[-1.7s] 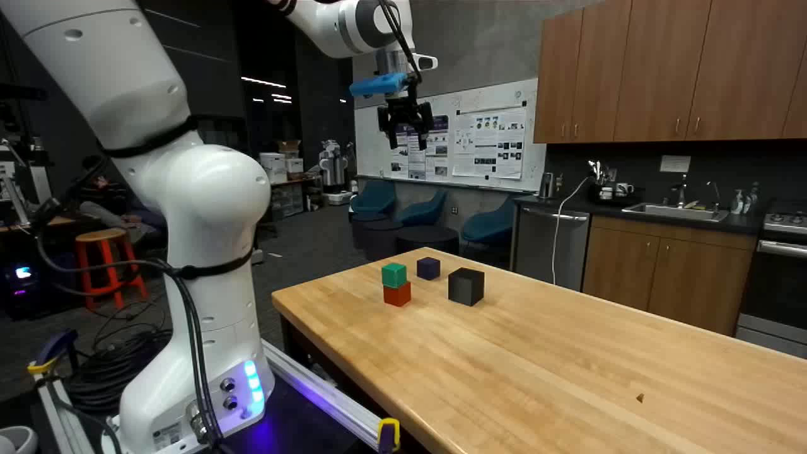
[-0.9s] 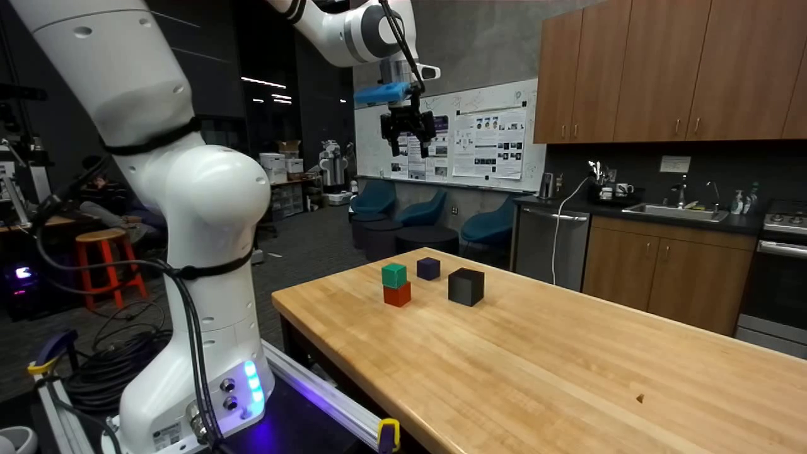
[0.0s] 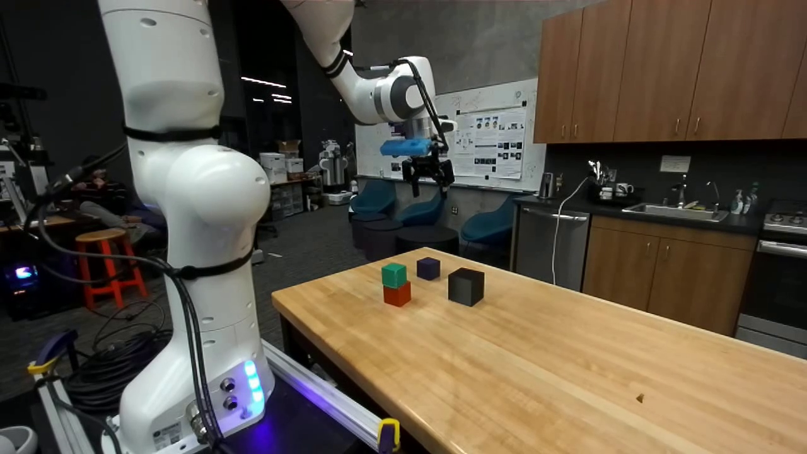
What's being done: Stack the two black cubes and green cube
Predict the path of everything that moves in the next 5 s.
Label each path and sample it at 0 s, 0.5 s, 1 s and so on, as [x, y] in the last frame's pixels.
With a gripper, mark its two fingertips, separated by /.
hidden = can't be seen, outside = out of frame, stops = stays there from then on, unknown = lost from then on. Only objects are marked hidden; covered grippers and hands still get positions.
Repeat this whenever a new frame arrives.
small dark purple-black cube: [429, 269] [429, 269] [429, 269] [429, 269] [429, 269] [429, 269] [427, 269] [425, 247] [439, 243] [454, 240] [462, 244]
gripper: [443, 200]/[418, 198] [447, 219]/[422, 214] [451, 230]/[427, 225] [449, 246]/[425, 240] [445, 259]/[422, 252] [441, 270]/[420, 263] [435, 271]/[422, 267] [433, 251]/[419, 248] [445, 240]/[427, 237] [469, 241]/[450, 240] [473, 246]/[453, 245]

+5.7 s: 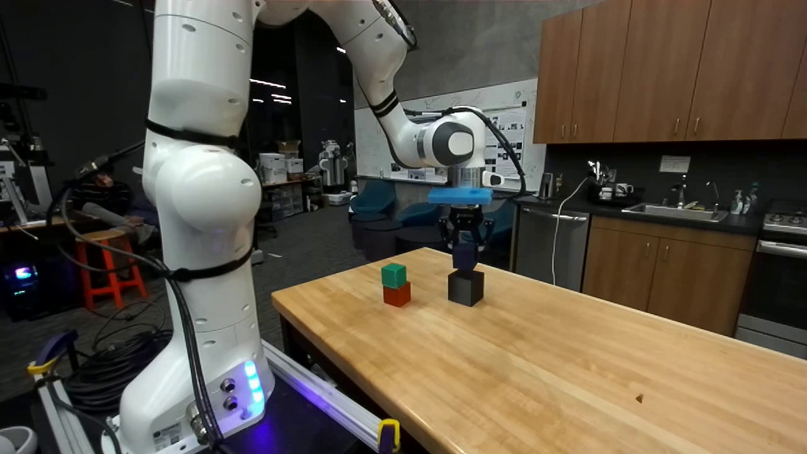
gripper: [476, 260]/[456, 258] [475, 267]/[456, 264] [474, 267]/[455, 263] [478, 264]/[453, 260] [480, 249]/[449, 245] [460, 235]/[431, 232] [434, 249]/[406, 245] [417, 267]/[391, 260] [408, 274]/[381, 265] [400, 278]/[382, 273] [404, 267]/[389, 264]

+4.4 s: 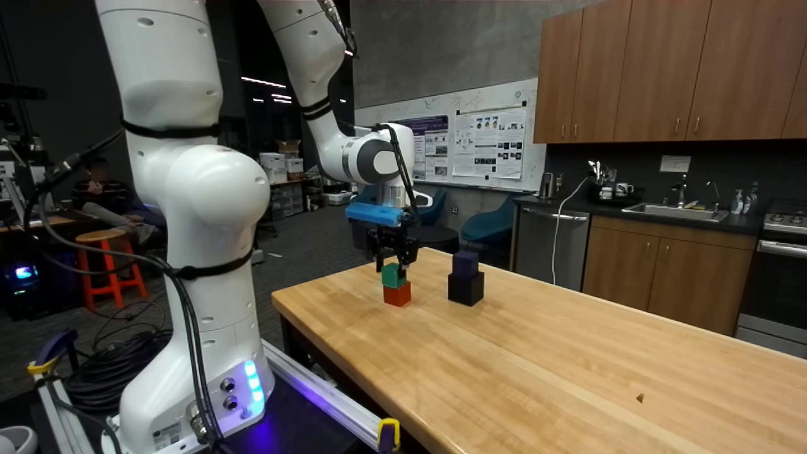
green cube: [395, 275] [395, 267] [420, 245] [442, 232] [461, 221] [463, 230] [465, 239] [466, 242] stops
gripper: [401, 278]/[380, 272] [401, 271]/[386, 267] [428, 247]/[412, 245] [458, 225]/[440, 224] [470, 222]/[452, 221] [473, 231]/[454, 229] [473, 241]/[455, 238] [475, 244]/[457, 241] stops

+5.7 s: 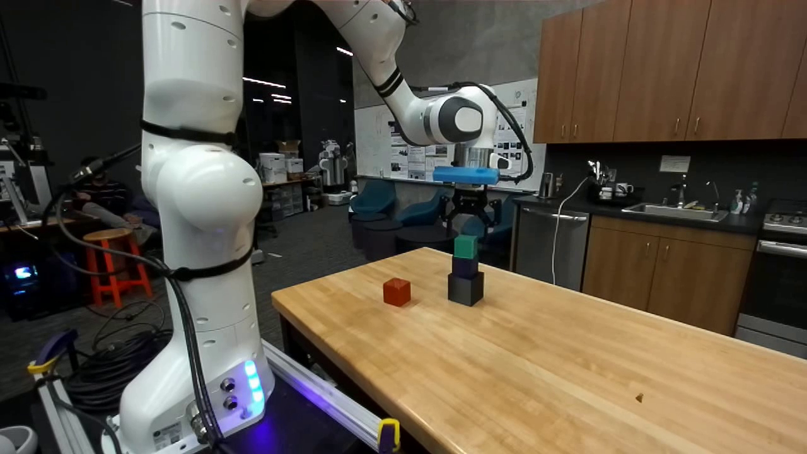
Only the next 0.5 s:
gripper: [484, 243]/[450, 238] [484, 220]/[450, 217]

